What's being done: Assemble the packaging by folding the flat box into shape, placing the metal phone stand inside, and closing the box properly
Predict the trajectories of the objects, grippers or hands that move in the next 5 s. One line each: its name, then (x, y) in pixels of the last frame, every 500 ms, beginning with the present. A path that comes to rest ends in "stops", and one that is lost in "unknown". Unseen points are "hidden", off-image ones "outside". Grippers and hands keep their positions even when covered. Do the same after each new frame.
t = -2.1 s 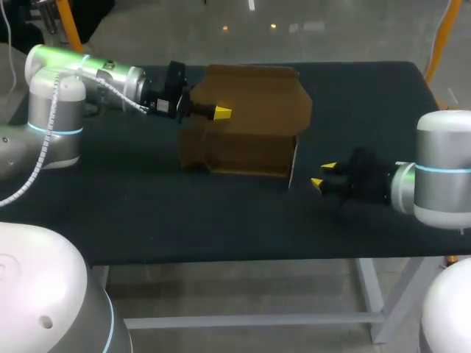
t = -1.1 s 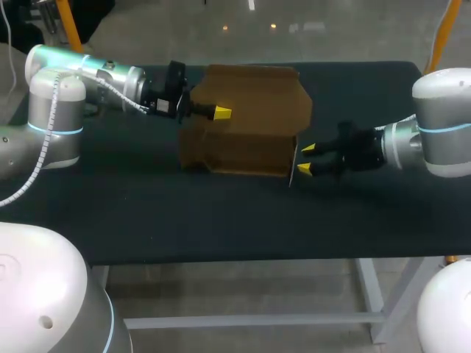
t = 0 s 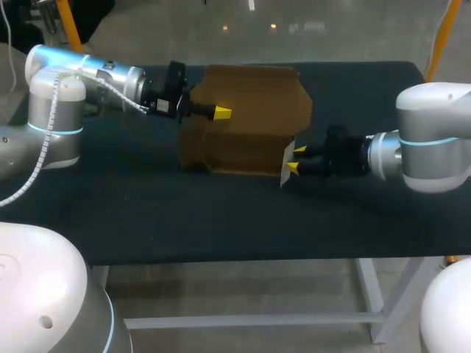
brown cardboard box: (246, 121) (245, 121) (245, 121) (245, 120) (245, 120) (245, 120) (245, 120) (245, 121) (244, 118) (241, 133) (248, 137)
robot's left gripper: (225, 111) (225, 111) (225, 111) (225, 111) (225, 111) (225, 111) (225, 111) (225, 112) (223, 109) (203, 103) (177, 108)
robot's right gripper: (296, 159) (295, 160) (294, 159) (291, 157) (289, 156) (291, 155) (292, 153) (292, 153) (291, 150) (286, 150) (290, 146)

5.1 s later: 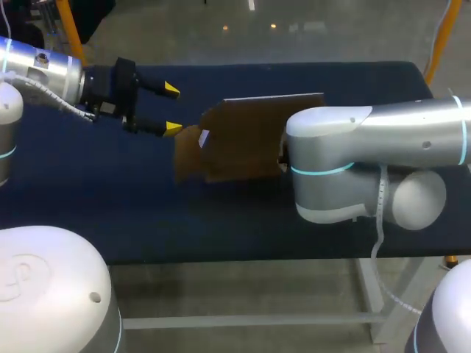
brown cardboard box: (249, 138) (252, 135) (259, 128) (263, 121) (260, 113) (251, 109) (243, 110) (237, 115) (232, 126) (230, 139) (231, 146)
robot's left gripper: (173, 110) (162, 110) (149, 124) (147, 121) (145, 125) (148, 128) stops
robot's right gripper: (290, 147) (289, 147) (288, 145) (289, 144) (291, 143) (285, 146) (288, 149) (285, 152) (287, 157) (285, 168) (287, 173)

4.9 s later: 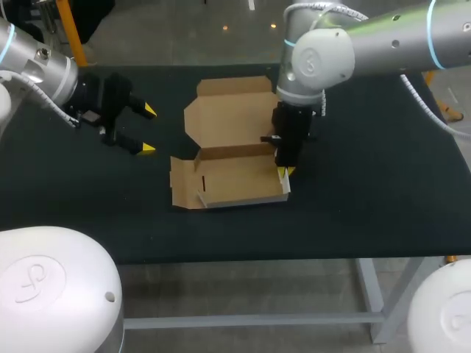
brown cardboard box: (232, 146) (229, 149) (228, 149) (228, 149) (228, 149) (228, 150) (229, 150) (232, 149) (232, 149) (229, 153) (232, 156)
robot's right gripper: (287, 173) (284, 174) (283, 173) (283, 173) (282, 173) (282, 174) (283, 175) (284, 175) (281, 173) (283, 177) (286, 182)

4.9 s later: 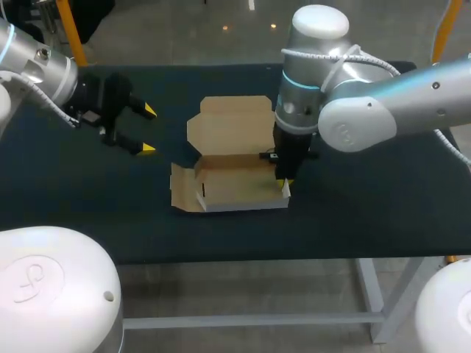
robot's left gripper: (148, 131) (148, 131) (148, 129) (149, 148) (154, 165) (154, 168) (166, 177) (173, 183) (178, 183) (184, 178) (192, 175)

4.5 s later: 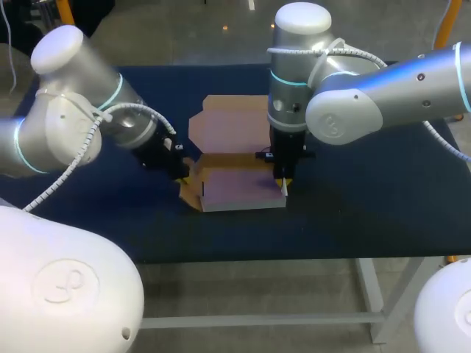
robot's left gripper: (184, 178) (192, 175) (199, 174) (176, 171) (155, 178) (149, 188) (154, 193) (163, 192) (170, 191) (179, 186) (186, 180)

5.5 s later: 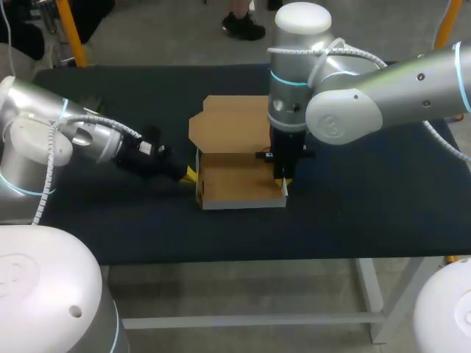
robot's left gripper: (190, 177) (189, 178) (191, 177) (199, 176) (201, 180) (203, 181) (204, 179) (202, 178) (201, 181) stops

